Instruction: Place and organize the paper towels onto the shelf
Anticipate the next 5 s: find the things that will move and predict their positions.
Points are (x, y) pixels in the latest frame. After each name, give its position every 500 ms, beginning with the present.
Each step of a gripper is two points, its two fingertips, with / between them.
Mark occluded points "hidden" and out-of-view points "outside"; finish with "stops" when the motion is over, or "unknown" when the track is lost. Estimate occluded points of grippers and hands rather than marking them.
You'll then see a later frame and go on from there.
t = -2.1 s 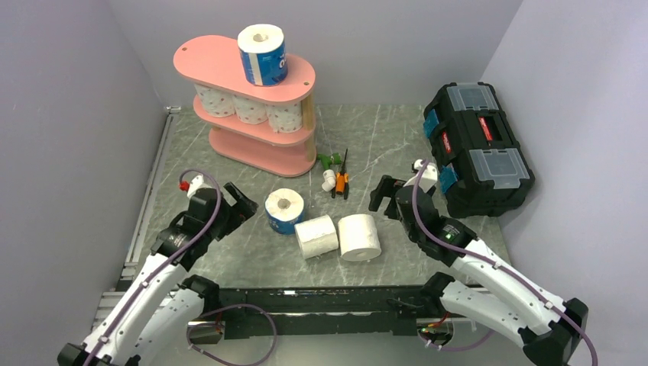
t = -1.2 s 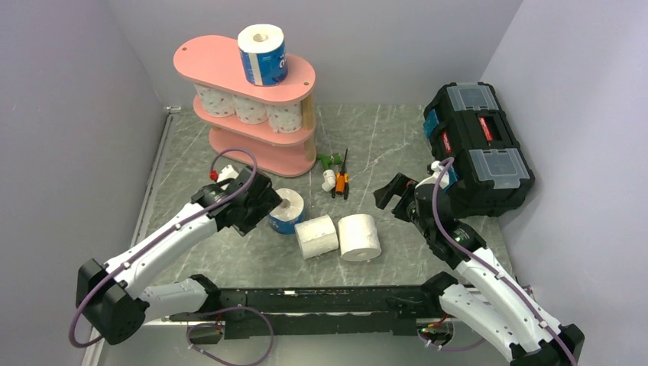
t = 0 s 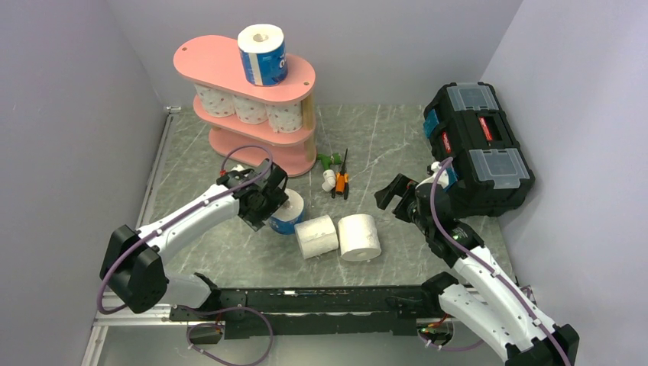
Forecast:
blue-wrapped paper roll: (286, 211) (286, 211) (282, 212) (245, 179) (209, 119) (193, 78) (200, 59) (207, 55) (212, 55) (214, 56) (217, 59)
robot's left gripper: (263, 223)/(281, 204) (268, 221)/(280, 208) (267, 220)/(276, 211) (227, 190)/(234, 179) (192, 137)/(198, 124) (177, 97)/(183, 83) (184, 75)/(190, 62) (187, 68)/(193, 56) (189, 65)/(196, 50) (191, 61)/(198, 45) (190, 63)/(199, 43)

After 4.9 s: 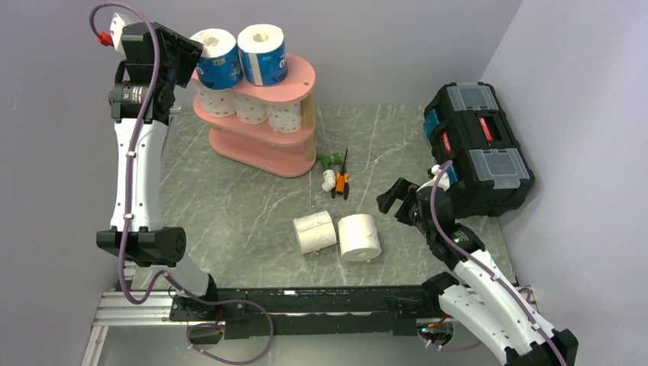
blue-wrapped paper roll: (217, 59) (216, 59) (215, 59) (215, 58) (218, 56) (220, 52) (223, 48) stops
robot's left gripper: (191, 63)/(199, 44) (184, 64)/(196, 37) (166, 85)/(166, 85) (197, 80)/(197, 80) (202, 75)/(202, 75) (203, 69)/(203, 69) (206, 67)/(206, 67) (209, 64)/(209, 64) (200, 65)/(200, 65) (192, 46)/(192, 46) (208, 42)/(208, 42)

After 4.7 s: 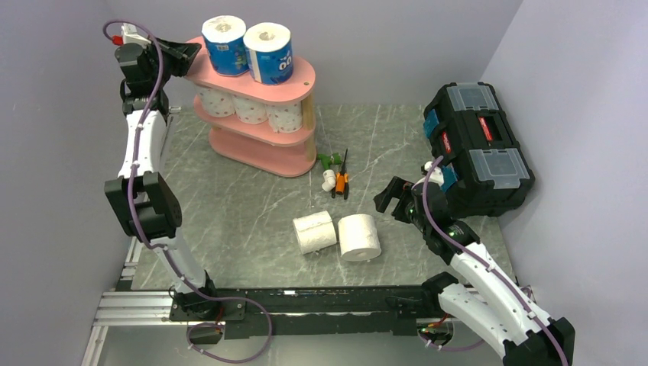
blue-wrapped paper roll: (227, 45) (227, 45) (231, 46) (235, 48) (239, 49) stops
blue-wrapped paper roll: (269, 54) (269, 54) (273, 54) (277, 56) (282, 57) stops
robot's left gripper: (199, 44)/(199, 44) (211, 41)/(211, 41) (215, 42)/(215, 42) (220, 42)/(220, 42) (226, 43)/(226, 43) (223, 45)/(223, 44) (184, 58)/(189, 43) (146, 113)/(167, 93) (226, 174)/(251, 166) (261, 213)/(284, 208) (284, 222)/(300, 218)
robot's right gripper: (376, 197)/(402, 206) (376, 197)/(402, 206) (376, 197)/(402, 206) (376, 197)/(402, 206) (376, 197)/(402, 206) (376, 197)/(402, 206) (377, 198)/(403, 206) (375, 197)/(399, 205) (362, 195)/(388, 201) (356, 201)/(382, 203) (355, 200)/(380, 201)

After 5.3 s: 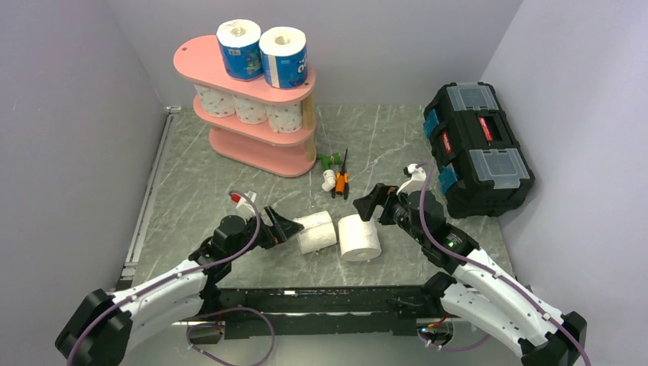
plain white paper roll: (315, 233) (315, 233) (314, 232) (312, 232) (283, 207) (260, 214) (266, 221) stops
robot's left gripper: (288, 231)/(302, 226) (294, 232)/(307, 227) (299, 232)/(307, 229) (298, 230)/(303, 229) (270, 200)/(278, 200) (255, 208)/(265, 211) (268, 218)/(276, 223) (267, 211)/(291, 223) (229, 195)/(262, 192) (219, 219)/(244, 203) (232, 219)/(253, 200)
robot's right gripper: (355, 201)/(380, 201) (356, 201)/(381, 201) (356, 201)/(382, 201) (357, 200)/(383, 201) (360, 200)/(386, 200) (363, 200)/(389, 201) (366, 202)/(392, 203) stops

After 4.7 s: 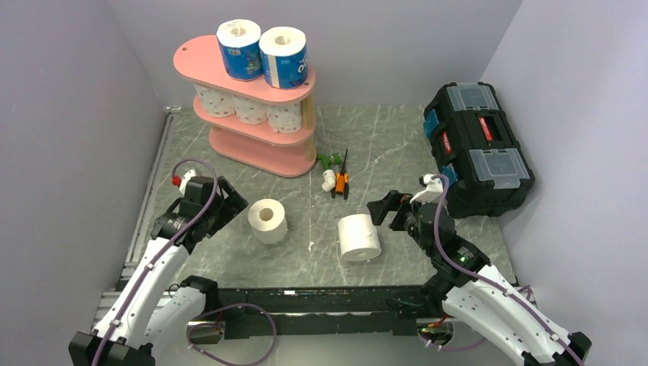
plain white paper roll: (267, 221) (267, 221) (267, 221) (267, 221) (266, 221) (262, 191) (260, 169) (261, 157) stops
robot's left gripper: (223, 222)/(245, 202) (235, 224)/(255, 205) (243, 229)/(260, 216) (245, 228)/(260, 216) (249, 224)/(258, 217) (246, 198)/(254, 191) (243, 168)/(249, 159) (247, 160)/(252, 152) (248, 155)/(253, 147) stops

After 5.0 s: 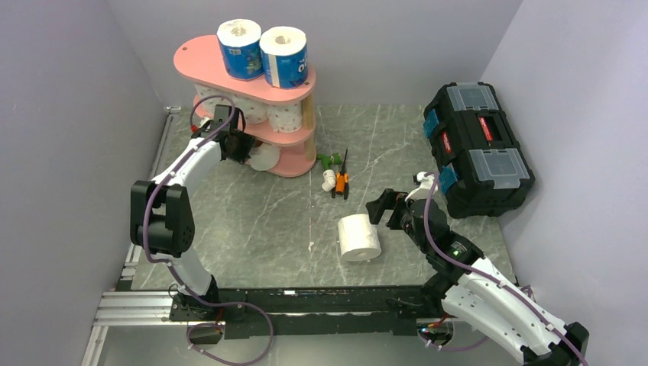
robot's left gripper: (249, 156)/(254, 146) (247, 160)/(255, 146) (249, 157)/(256, 143) (237, 165)/(245, 150) (233, 173)/(233, 173) (242, 166)/(242, 166) (249, 160)/(249, 160) (257, 155)/(257, 155) (253, 153)/(253, 153) (244, 165)/(244, 165) (257, 208)/(264, 206)

